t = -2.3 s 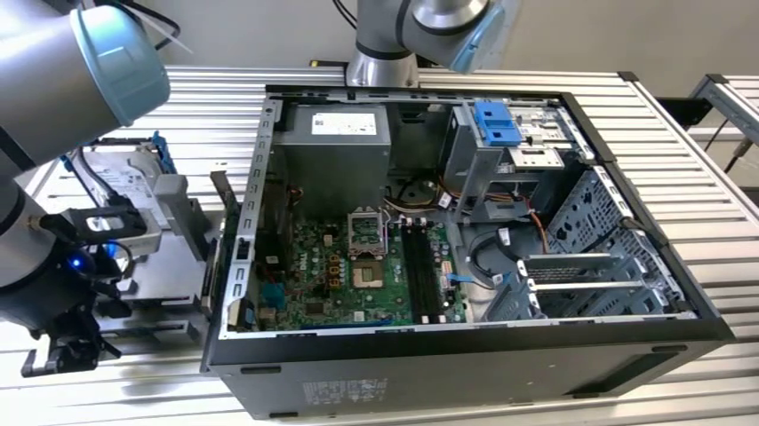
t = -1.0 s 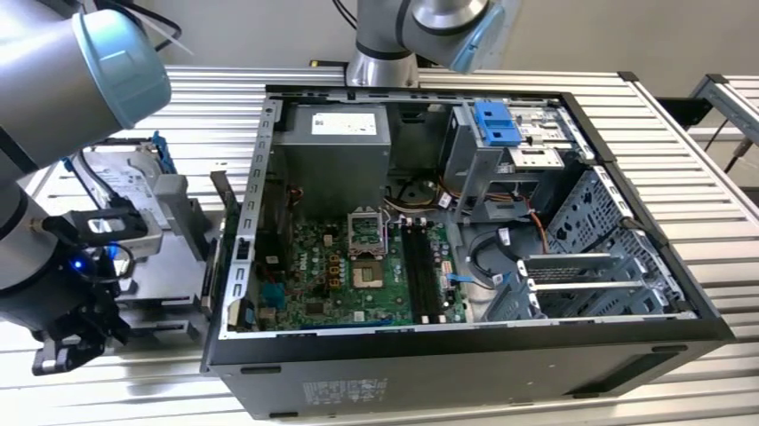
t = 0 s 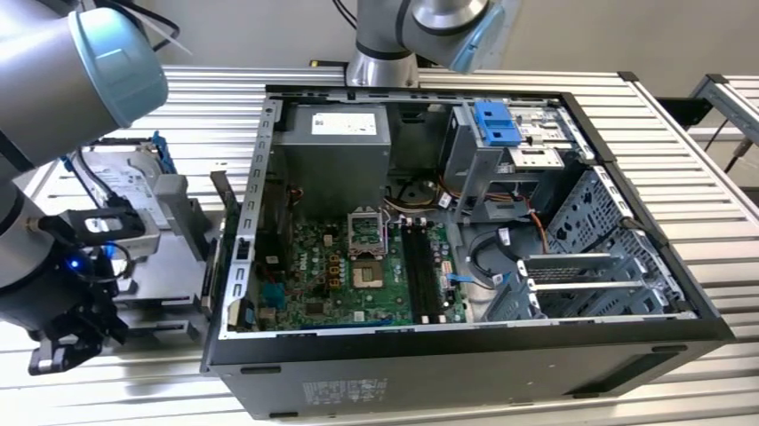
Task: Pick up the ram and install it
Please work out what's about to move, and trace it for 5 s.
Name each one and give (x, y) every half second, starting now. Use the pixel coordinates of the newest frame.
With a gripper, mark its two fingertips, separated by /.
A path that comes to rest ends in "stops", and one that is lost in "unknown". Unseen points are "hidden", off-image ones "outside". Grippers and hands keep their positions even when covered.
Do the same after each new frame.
RAM stick: (123, 331) (122, 331) (121, 330) (121, 330) (121, 330) (121, 330) (119, 329) (116, 328) (114, 326) (111, 325) (107, 323)
gripper: (115, 298)/(93, 376) (110, 297)/(86, 376) (108, 297)/(83, 375) (108, 296)/(83, 375) (102, 337)/(102, 337) (102, 337)/(102, 337) (102, 337)/(102, 337) (102, 337)/(102, 337) (98, 334)/(98, 334) (93, 330)/(93, 330) (90, 327)/(90, 327)

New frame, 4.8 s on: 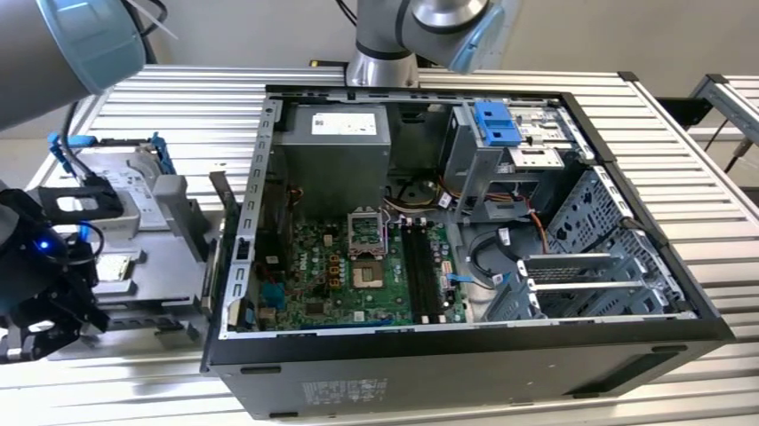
RAM stick: (109, 324) (105, 321) (101, 318) (98, 315) (95, 311) (91, 308) (88, 305) (85, 302) (82, 298) (78, 294) (74, 290)
gripper: (91, 329)/(91, 329) (87, 325)/(87, 325) (82, 321)/(82, 321) (79, 319)/(79, 319) (76, 316)/(76, 316) (71, 312)/(71, 312) (66, 309)/(66, 309) (62, 306)/(62, 306) (58, 302)/(58, 302) (53, 298)/(53, 298) (48, 294)/(48, 294)

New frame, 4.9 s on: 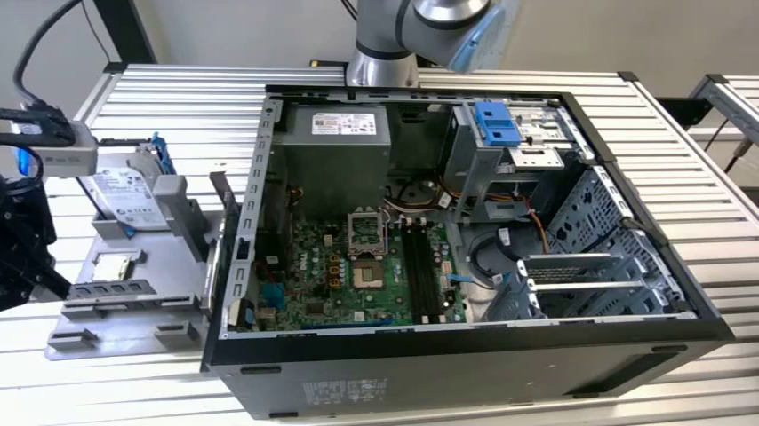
RAM stick: (75, 291) (70, 287) (66, 283) (62, 279) (57, 276) (53, 272) (48, 267) (44, 263) (39, 258) (35, 254) (29, 249)
gripper: (49, 295)/(49, 295) (44, 291)/(44, 291) (39, 287)/(39, 287) (34, 283)/(34, 283) (28, 278)/(28, 278) (23, 274)/(23, 274) (20, 272)/(20, 272) (14, 267)/(14, 267) (7, 261)/(7, 261) (0, 255)/(0, 255) outside

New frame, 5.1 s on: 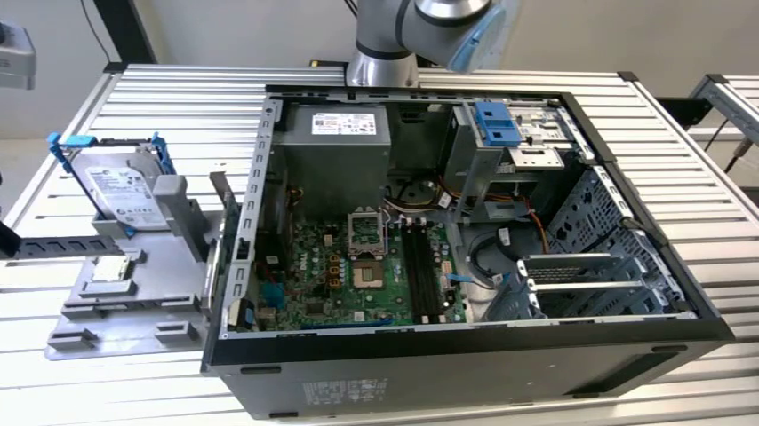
RAM stick: (28, 248) (22, 242) (15, 235) (9, 230) (7, 226) (4, 222) (3, 220) (9, 219) (31, 219) (53, 218) (73, 218)
gripper: outside outside outside outside outside outside outside outside outside (12, 218)/(12, 218) (35, 217)/(35, 217)

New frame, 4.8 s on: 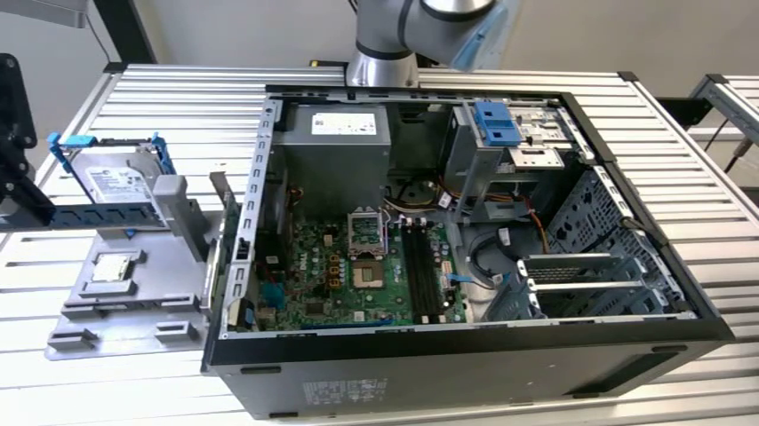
RAM stick: (65, 218) (85, 218) (104, 217) (122, 217) (142, 216) (162, 215) (183, 214) (205, 213) (226, 213) (244, 212) (262, 211)
gripper: (25, 217)/(25, 217) (49, 217)/(49, 217) (71, 216)/(71, 216) (93, 215)/(93, 215) (115, 214)/(115, 214) (138, 214)/(138, 214) (159, 213)/(159, 213) (182, 212)/(182, 212) (203, 212)/(203, 212) (224, 211)/(224, 211) (244, 210)/(244, 210)

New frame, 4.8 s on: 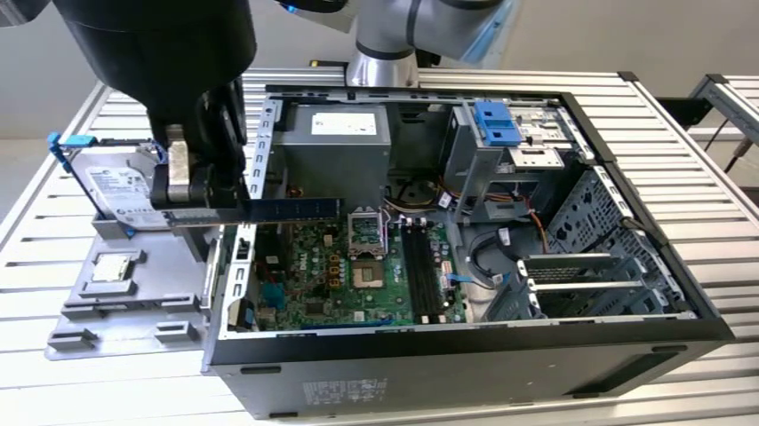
RAM stick: (254, 212) (275, 211) (295, 210) (313, 209) (332, 209) (350, 208) (368, 208) (387, 207) (404, 207) (422, 206) (441, 205)
gripper: (236, 211)/(236, 211) (256, 210)/(256, 210) (275, 209)/(275, 209) (293, 209)/(293, 209) (312, 208)/(312, 208) (333, 208)/(333, 208) (352, 207)/(352, 207) (370, 207)/(370, 207) (388, 206)/(388, 206) (405, 205)/(405, 205) (422, 205)/(422, 205)

